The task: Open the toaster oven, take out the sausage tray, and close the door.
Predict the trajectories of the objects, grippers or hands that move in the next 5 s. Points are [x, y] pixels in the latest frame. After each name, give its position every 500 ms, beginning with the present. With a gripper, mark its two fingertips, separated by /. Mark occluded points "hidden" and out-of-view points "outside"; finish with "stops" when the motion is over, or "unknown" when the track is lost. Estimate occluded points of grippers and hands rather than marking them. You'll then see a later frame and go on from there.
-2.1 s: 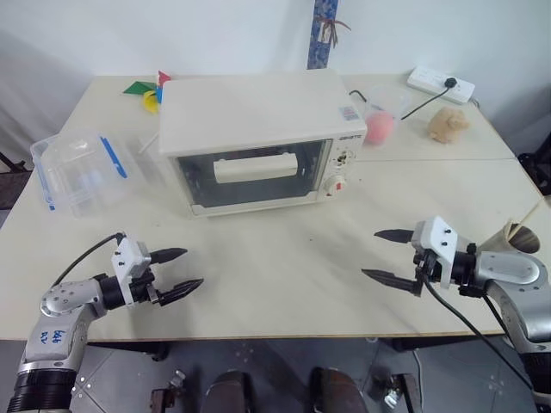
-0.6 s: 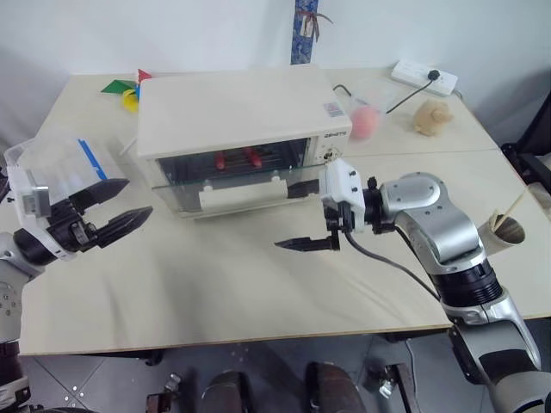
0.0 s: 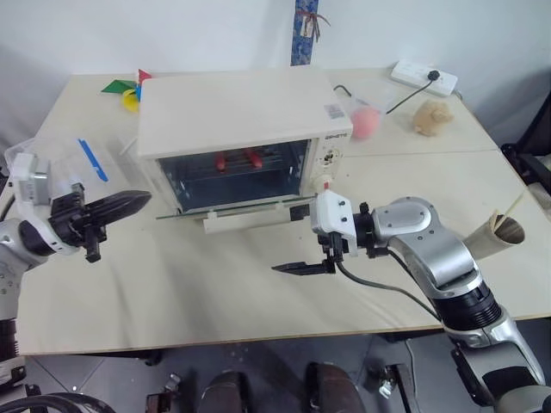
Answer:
glass toaster oven door with white handle: [242, 209] [256, 215] [258, 225] [256, 241] [253, 241] [248, 242] [246, 242] [244, 243] [244, 243] [245, 242] [249, 242]
metal baking tray: [234, 153] [247, 152] [249, 152] [246, 152] [243, 152] [236, 153] [234, 153] [232, 153] [233, 157] [234, 163] [240, 173]
red sausage: [220, 155] [233, 154] [235, 154] [232, 154] [228, 154] [222, 155] [219, 155] [218, 155] [218, 160] [220, 165] [226, 174]
red sausage: [250, 153] [262, 153] [264, 153] [262, 153] [259, 153] [252, 153] [249, 153] [248, 153] [248, 159] [250, 165] [258, 174]
left gripper: [151, 194]/[152, 197] [188, 199]/[189, 202] [212, 223]/[213, 225] [220, 249]/[220, 252] [221, 239]/[222, 242] [190, 202]/[205, 222] [175, 199]/[198, 223] [173, 176]/[200, 197] [176, 169]/[202, 189] stops
right gripper: [279, 214]/[270, 268] [300, 241]/[300, 286] [334, 263]/[339, 310] [337, 199]/[332, 244] [280, 179]/[263, 216] [249, 159]/[246, 185] [241, 160]/[239, 175] [237, 171]/[236, 176] [236, 178]/[236, 182] [237, 186]/[237, 190] [244, 196]/[244, 199]

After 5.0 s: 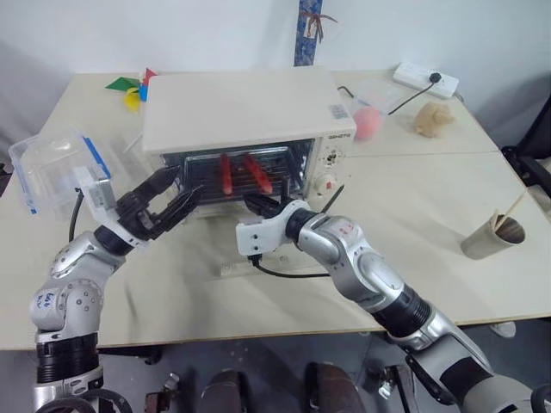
metal baking tray: [239, 172] [246, 183] [247, 186] [246, 181] [245, 181] [245, 184] [244, 187] [247, 200] [251, 207] [253, 214] [248, 224]
red sausage: [226, 174] [231, 183] [231, 186] [231, 181] [230, 180] [229, 183] [228, 186] [231, 201] [221, 212] [212, 222] [209, 233]
red sausage: [257, 174] [264, 182] [264, 185] [262, 180] [262, 179] [261, 181] [260, 184] [265, 197] [270, 202] [273, 207] [268, 215]
left gripper: [181, 166]/[204, 186] [171, 173]/[194, 190] [169, 173]/[190, 191] [169, 175]/[189, 193] [169, 175]/[189, 193] [169, 175]/[190, 192] [169, 175]/[191, 192] [162, 177]/[183, 194] [160, 200]/[178, 212] [179, 226]/[191, 233] [201, 237]/[204, 245]
right gripper: [244, 195]/[244, 199] [250, 205]/[250, 208] [256, 210]/[256, 213] [255, 201]/[255, 206] [258, 194]/[260, 209] [255, 198]/[257, 211] [251, 203]/[253, 212] [255, 218]/[256, 223] [261, 226]/[262, 229] [265, 231]/[266, 235] [261, 242]/[262, 245]

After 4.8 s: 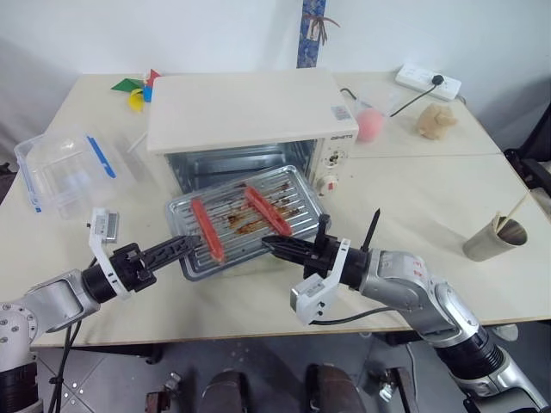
metal baking tray: [246, 221] [251, 231] [251, 234] [253, 244] [252, 255] [251, 245] [245, 244] [216, 255] [184, 265] [155, 275] [135, 284]
red sausage: [208, 230] [213, 239] [214, 244] [218, 251] [255, 249] [288, 222] [273, 223] [228, 249] [191, 262] [165, 272] [153, 270]
red sausage: [268, 212] [269, 222] [272, 226] [274, 236] [284, 244] [300, 220] [294, 216] [267, 220] [236, 220] [208, 223] [190, 226]
left gripper: [199, 236]/[202, 244] [207, 241]/[208, 249] [208, 244]/[208, 248] [213, 253]/[213, 256] [214, 261]/[214, 264] [212, 253]/[211, 256] [208, 258]/[208, 262] [184, 273]/[185, 278] [156, 289]/[157, 293] [130, 309]/[131, 313] [112, 321]/[114, 325]
right gripper: [261, 238]/[262, 242] [262, 248]/[263, 251] [263, 255]/[263, 258] [258, 250]/[267, 279] [269, 225]/[275, 281] [330, 203]/[331, 244] [338, 237]/[338, 239] [319, 249]/[320, 251] [306, 254]/[307, 257] [301, 254]/[302, 256] [301, 252]/[302, 255]

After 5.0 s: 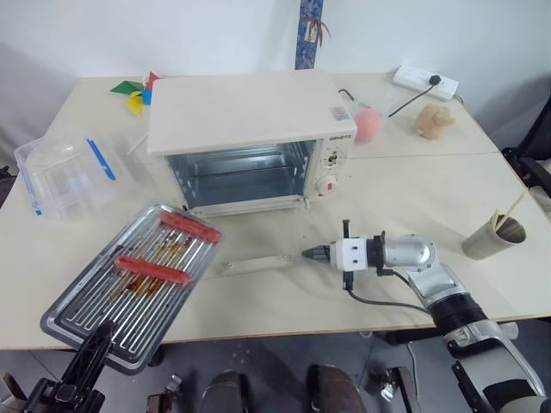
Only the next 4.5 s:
glass toaster oven door with white handle: [250, 241] [251, 240] [248, 223] [243, 177] [242, 177] [245, 177] [251, 177] [258, 176] [254, 176] [250, 176]
metal baking tray: [135, 284] [105, 286] [95, 290] [101, 291] [161, 281] [230, 269] [269, 263] [285, 259] [285, 261] [281, 263]
red sausage: [153, 270] [136, 253] [132, 245] [142, 240] [205, 239] [277, 247] [314, 259] [329, 264] [325, 263] [321, 263]
red sausage: [190, 226] [156, 229] [142, 230] [148, 231] [212, 231] [287, 242] [325, 258] [340, 262] [336, 260] [332, 260]
left gripper: [112, 321]/[114, 325] [83, 324]/[84, 329] [74, 331]/[76, 335] [81, 331]/[83, 335] [134, 309]/[135, 313] [191, 282]/[192, 286] [227, 263]/[227, 267] [245, 255]/[244, 258] [248, 249]/[242, 255] [211, 243]/[207, 247]
right gripper: [301, 252]/[302, 255] [303, 250]/[303, 252] [309, 219]/[310, 222] [312, 194]/[313, 197] [316, 203]/[317, 206] [336, 225]/[337, 242] [372, 229]/[372, 271] [386, 230]/[382, 277] [387, 226]/[381, 273] [379, 229]/[376, 275]

